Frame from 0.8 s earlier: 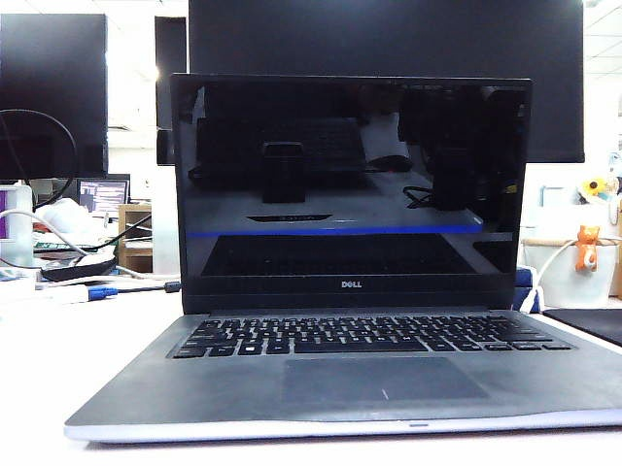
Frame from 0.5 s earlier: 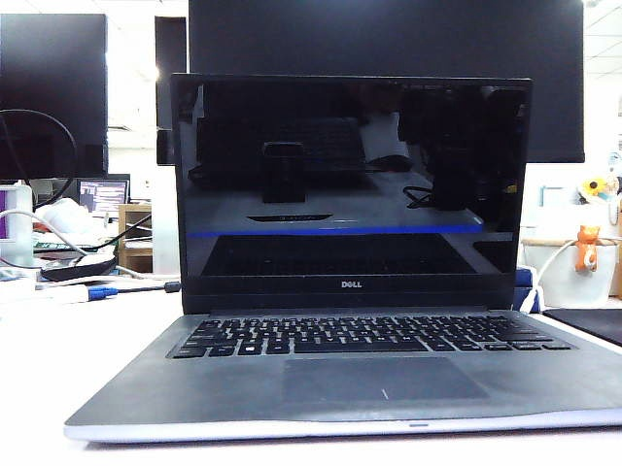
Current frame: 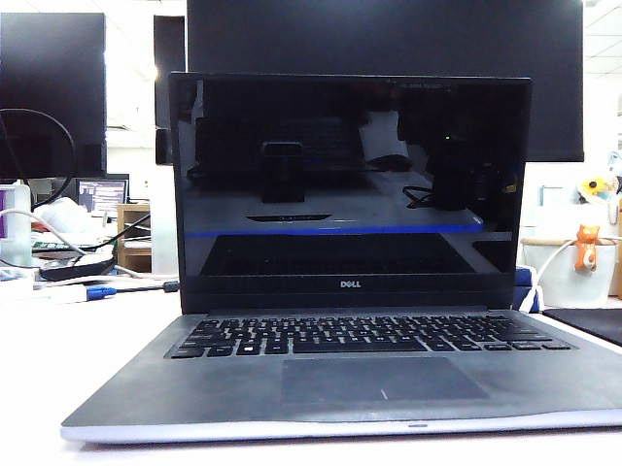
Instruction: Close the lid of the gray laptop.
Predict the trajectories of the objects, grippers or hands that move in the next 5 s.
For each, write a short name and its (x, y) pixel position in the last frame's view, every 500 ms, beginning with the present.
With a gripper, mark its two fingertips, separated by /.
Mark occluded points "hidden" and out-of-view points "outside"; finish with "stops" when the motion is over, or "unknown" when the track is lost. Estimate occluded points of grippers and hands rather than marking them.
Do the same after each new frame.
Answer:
gray laptop lid: (351, 192) (351, 192) (351, 192) (351, 192) (351, 192) (352, 190) (355, 187) (361, 192) (363, 218) (363, 260) (361, 321)
robot's left gripper: outside outside outside (198, 12)/(198, 12) (267, 55)/(267, 55) (290, 82)/(290, 82) (295, 93)/(295, 93) (323, 100)/(323, 100) (294, 159)/(294, 159) (285, 225)/(285, 225) (260, 306)/(260, 306)

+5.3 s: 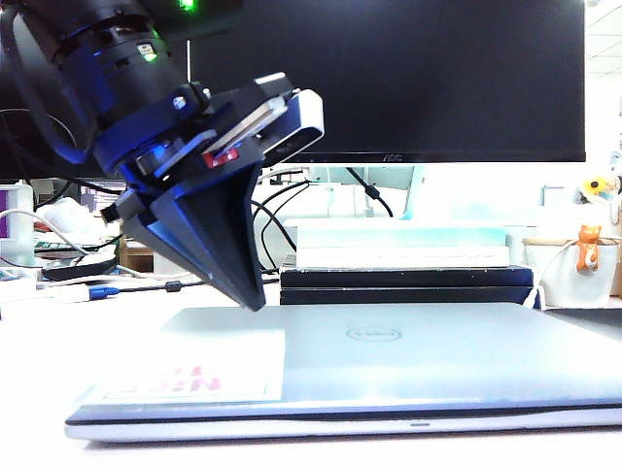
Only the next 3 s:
robot's left gripper: (259, 309)/(259, 309) (182, 82)/(182, 82) outside outside outside outside outside

